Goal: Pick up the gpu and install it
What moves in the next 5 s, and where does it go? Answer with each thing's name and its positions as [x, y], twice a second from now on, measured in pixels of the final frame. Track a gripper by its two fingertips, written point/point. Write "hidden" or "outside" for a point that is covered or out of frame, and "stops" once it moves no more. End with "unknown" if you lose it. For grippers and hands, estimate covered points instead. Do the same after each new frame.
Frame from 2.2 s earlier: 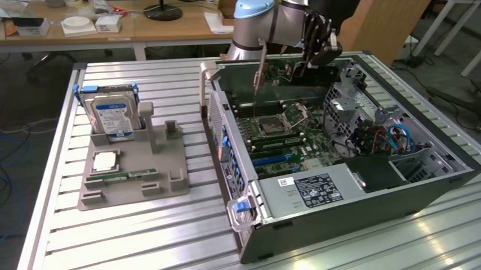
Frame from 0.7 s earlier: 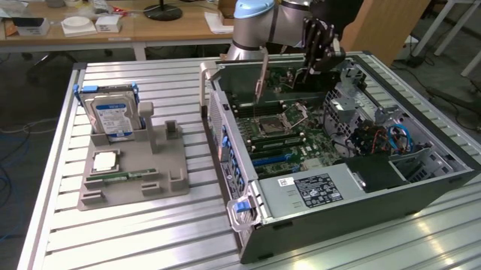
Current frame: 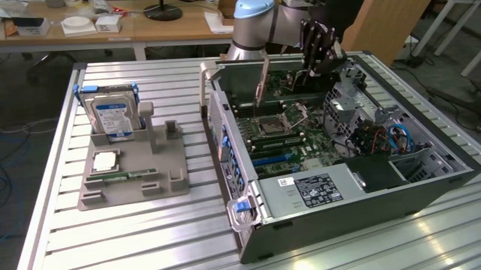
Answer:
graphics card with metal bracket: [297, 85] [296, 88] [296, 91] [296, 93] [296, 95] [295, 97] [294, 99] [293, 101] [293, 103] [292, 106] [290, 108]
gripper: [304, 79]/[307, 84] [304, 82]/[307, 87] [303, 86]/[306, 91] [303, 89]/[306, 94] [302, 90]/[306, 95] [302, 91]/[305, 96] [301, 92]/[305, 97] [301, 94]/[304, 99] [300, 97]/[303, 103] [298, 101]/[301, 106] [296, 103]/[300, 109]

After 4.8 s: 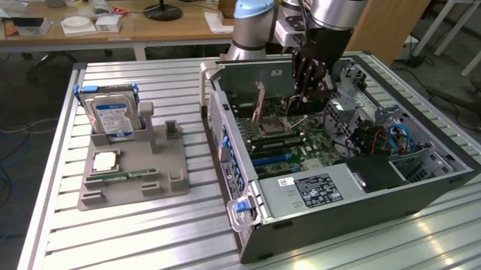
graphics card with metal bracket: [291, 107] [289, 110] [288, 113] [287, 115] [286, 118] [285, 120] [285, 123] [284, 126] [283, 129] stops
gripper: [297, 102]/[300, 108] [296, 105]/[299, 110] [297, 107]/[300, 113] [296, 110]/[299, 115] [293, 112]/[297, 117] [292, 115]/[295, 120] [291, 118]/[294, 123] [290, 120]/[293, 126] [291, 123]/[294, 129] [291, 125]/[294, 131] [290, 127]/[293, 133]

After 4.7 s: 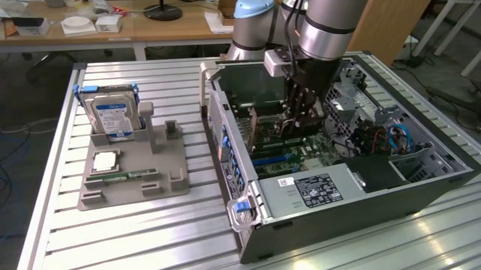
graphics card with metal bracket: [283, 131] [282, 133] [281, 135] [279, 138] [278, 140] [278, 140] [278, 140] [277, 141] stops
gripper: [291, 126]/[294, 132] [290, 128]/[293, 133] [287, 129]/[289, 135] [285, 132]/[288, 138] [284, 134]/[287, 140] [284, 135]/[287, 140] [285, 136]/[287, 142] [284, 137]/[287, 142] stops

